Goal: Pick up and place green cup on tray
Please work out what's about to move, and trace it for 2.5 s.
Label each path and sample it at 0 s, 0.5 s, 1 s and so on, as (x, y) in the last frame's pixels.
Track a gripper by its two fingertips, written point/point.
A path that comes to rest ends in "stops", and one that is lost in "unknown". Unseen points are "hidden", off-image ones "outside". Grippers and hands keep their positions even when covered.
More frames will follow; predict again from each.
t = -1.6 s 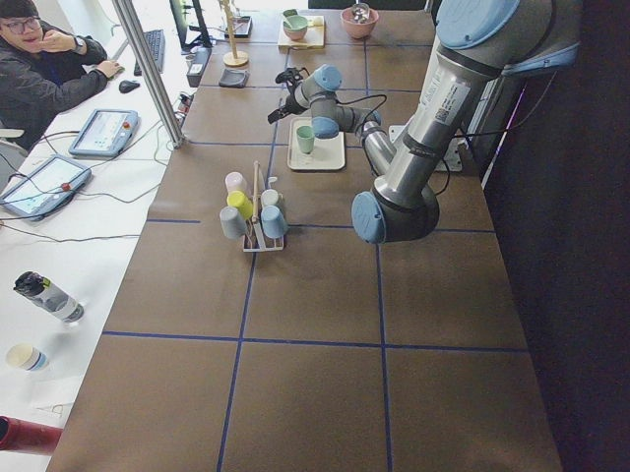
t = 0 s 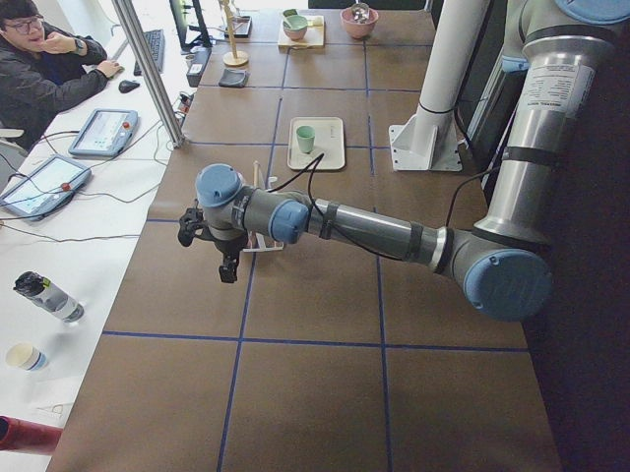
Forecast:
robot's left gripper: (233, 278)/(241, 248) (253, 331)/(264, 296) (259, 346)/(273, 312) (263, 343)/(278, 309) (275, 345)/(289, 311) (276, 346)/(289, 311)

